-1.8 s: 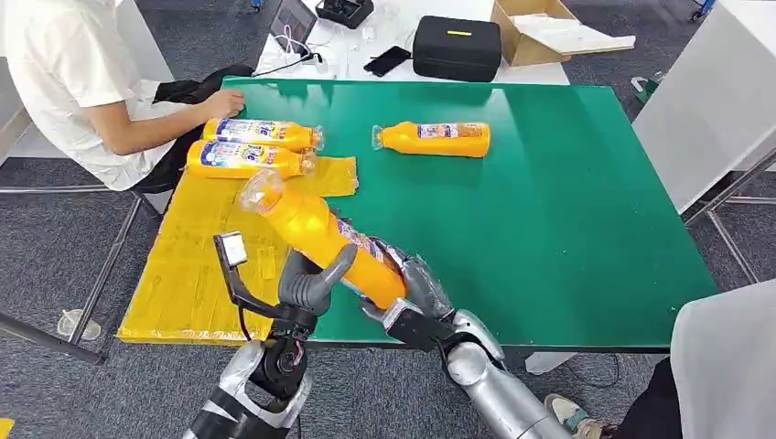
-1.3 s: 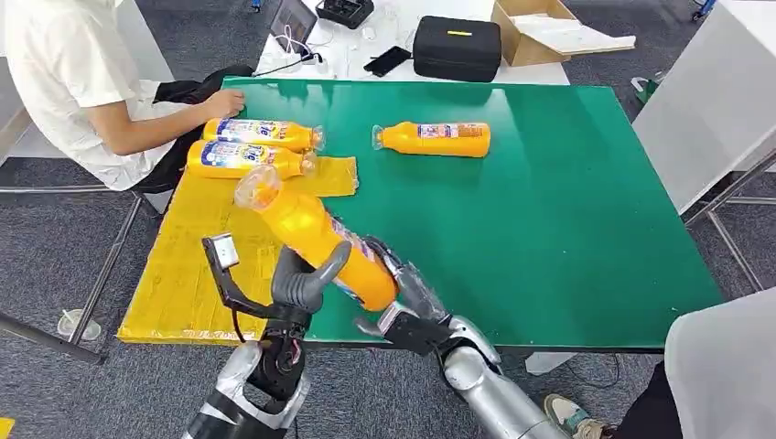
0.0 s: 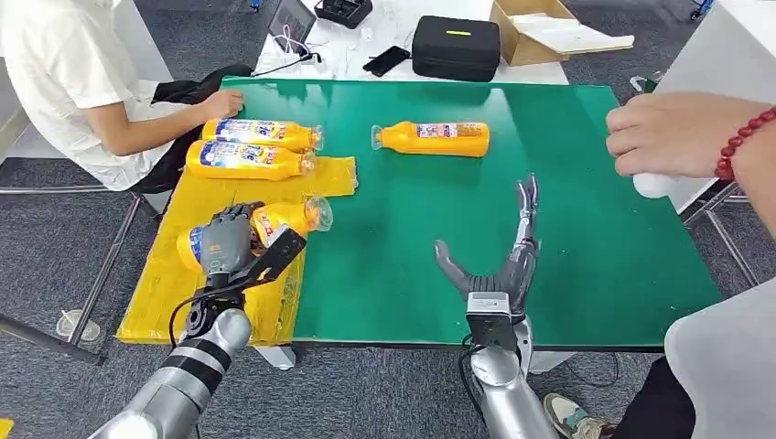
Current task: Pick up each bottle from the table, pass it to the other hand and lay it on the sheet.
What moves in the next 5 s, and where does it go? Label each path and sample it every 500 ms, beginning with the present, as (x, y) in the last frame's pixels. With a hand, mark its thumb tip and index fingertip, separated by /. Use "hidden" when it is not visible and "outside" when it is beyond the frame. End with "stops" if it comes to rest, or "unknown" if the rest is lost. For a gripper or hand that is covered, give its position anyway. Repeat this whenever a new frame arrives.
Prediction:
orange detergent bottle: (251, 233) (249, 252) (256, 257) (263, 251) stops
orange detergent bottle: (434, 139) (434, 139) (434, 139) (434, 139) (434, 139) (434, 139) (435, 150) (442, 200) (449, 250) stops
white handheld controller: (658, 153) (672, 158) (687, 177) (713, 188) hidden hidden hidden hidden hidden hidden hidden
left robot hand: (261, 251)/(253, 204) (269, 268)/(259, 222) (279, 273)/(270, 222) (292, 268)/(283, 220) (302, 268)/(293, 222) (314, 274)/(303, 221) (344, 285)/(318, 211) (342, 294)/(306, 218) (339, 302)/(295, 224) (276, 308)/(218, 236) (261, 302)/(196, 234)
right robot hand: (438, 243)/(520, 181) (435, 249)/(512, 186) (431, 252)/(506, 188) (429, 255)/(501, 192) (430, 256)/(500, 193) (434, 255)/(505, 194) (446, 264)/(518, 206) (458, 270)/(520, 212) (469, 275)/(523, 218) (418, 291)/(467, 228) (405, 295)/(463, 228)
human hand on the left: (230, 93)/(244, 97) (230, 93)/(244, 97) (231, 93)/(244, 97) (232, 94)/(246, 98) (232, 95)/(245, 99) (231, 86)/(243, 91) (247, 64)/(256, 74) (312, 149)/(324, 157) (377, 234)/(392, 240) (360, 219)/(376, 235) (339, 198)/(355, 207)
human hand on the right: (640, 102)/(610, 119) (643, 115)/(616, 133) (652, 143)/(629, 160) (671, 157)/(650, 173) outside outside outside outside outside outside outside

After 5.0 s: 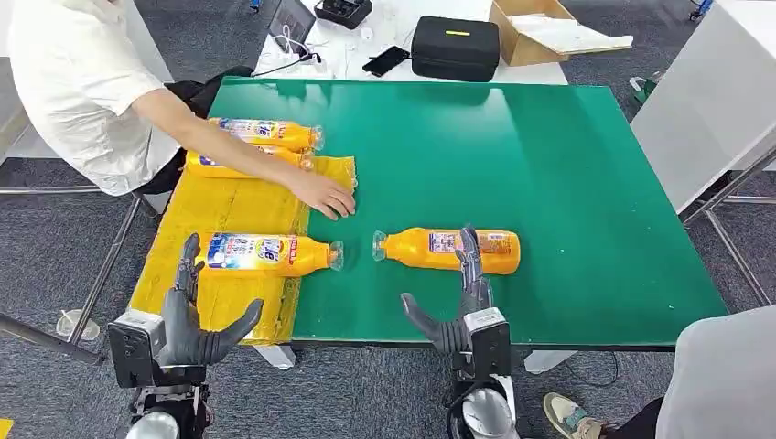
orange detergent bottle: (263, 255) (251, 237) (241, 217) (236, 198) stops
orange detergent bottle: (449, 250) (449, 250) (449, 250) (449, 250) (449, 250) (449, 250) (449, 249) (449, 248) (449, 247) (448, 243) (439, 233)
left robot hand: (261, 302)/(196, 234) (287, 277)/(229, 210) (313, 267)/(260, 199) (337, 278)/(287, 207) (355, 285)/(305, 216) (364, 279)/(311, 212) (376, 280)/(326, 212) (389, 280)/(340, 211) (397, 283)/(351, 213) (401, 285)/(356, 215) (396, 282)/(350, 217)
right robot hand: (405, 295)/(463, 228) (428, 298)/(492, 236) (443, 302)/(513, 242) (446, 305)/(512, 244) (444, 306)/(481, 237) (453, 294)/(488, 220) (452, 286)/(478, 221) (451, 278)/(469, 222) (459, 274)/(472, 218) (463, 269)/(476, 218) (455, 267)/(469, 222)
human hand on the left: (339, 198)/(355, 207) (284, 206)/(302, 220) (249, 195)/(267, 210) (241, 147)/(256, 159) (231, 86)/(244, 91) stops

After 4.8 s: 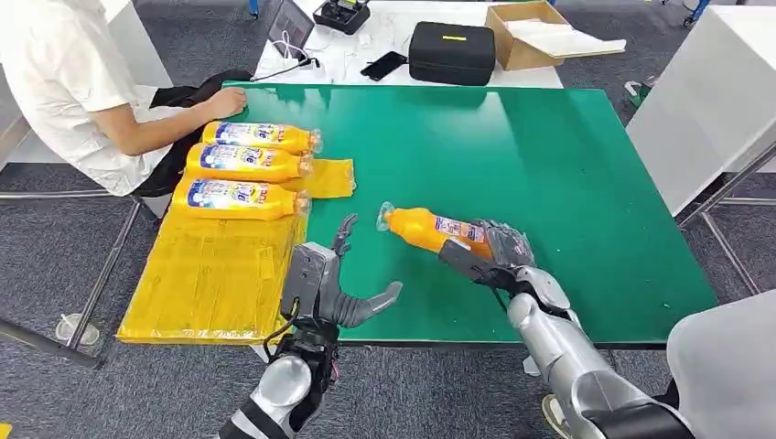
orange detergent bottle: (445, 235) (430, 229) (409, 224) (375, 245) (341, 266) (344, 262) (312, 247) (280, 232) (262, 241) (249, 257) (246, 263)
white handheld controller: hidden hidden hidden hidden hidden hidden hidden (712, 154) (688, 158) (669, 172) (663, 183)
left robot hand: (400, 285)/(355, 215) (389, 276)/(342, 221) (387, 291)/(348, 244) (373, 273)/(333, 232) (359, 255)/(318, 221) (363, 253)/(325, 223) (337, 245)/(293, 213) (312, 236)/(261, 202) (293, 254)/(278, 207) (288, 268)/(279, 223) (291, 270)/(276, 221)
right robot hand: (461, 264)/(475, 221) (447, 272)/(460, 224) (416, 270)/(430, 217) (389, 291)/(397, 236) (363, 312)/(364, 256) (365, 313)/(365, 253) (491, 289)/(532, 260) (618, 264)/(699, 267) (593, 238)/(690, 219) (524, 235)/(611, 205) (492, 237)/(573, 203)
human hand on the right: outside outside outside outside outside outside outside (695, 96)/(667, 115) (667, 108)/(641, 127) (638, 129)/(615, 149) (629, 143)/(609, 165)

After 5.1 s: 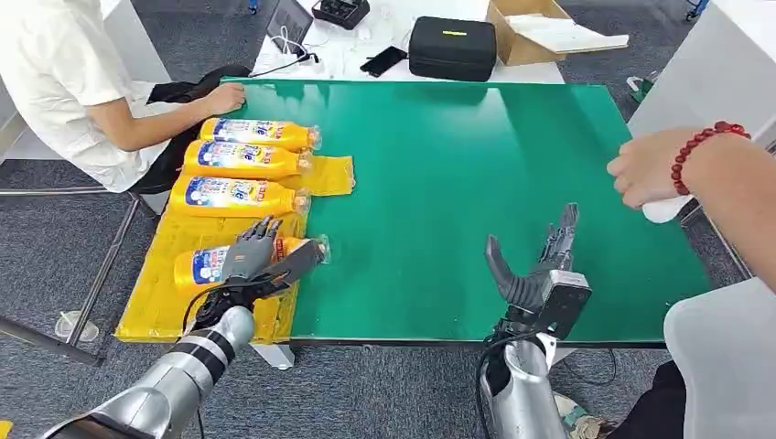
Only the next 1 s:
left robot hand: (292, 269)/(275, 218) (298, 269)/(280, 219) (341, 275)/(318, 204)
right robot hand: (491, 238)/(571, 204) (489, 241)/(567, 207) (493, 252)/(572, 221)

